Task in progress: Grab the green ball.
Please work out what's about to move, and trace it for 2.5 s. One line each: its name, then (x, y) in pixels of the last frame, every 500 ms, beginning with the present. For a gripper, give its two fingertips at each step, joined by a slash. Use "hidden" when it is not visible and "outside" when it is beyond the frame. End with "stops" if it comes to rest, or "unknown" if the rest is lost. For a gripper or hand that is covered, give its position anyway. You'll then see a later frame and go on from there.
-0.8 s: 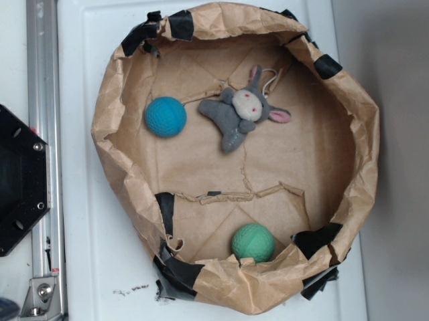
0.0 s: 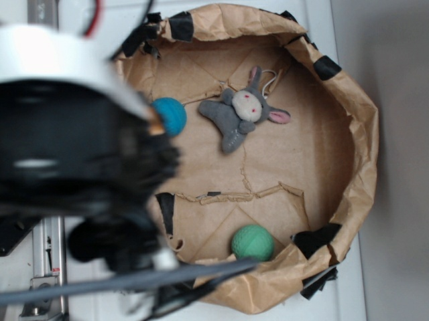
green ball: (253, 244) (253, 244) (250, 247) (245, 249) (238, 206) (232, 126)
black robot gripper: (84, 184)/(141, 237) (211, 191)/(258, 233) (221, 217)/(262, 251) (227, 237)/(257, 265) (222, 192)/(251, 221) (216, 110)/(245, 144)

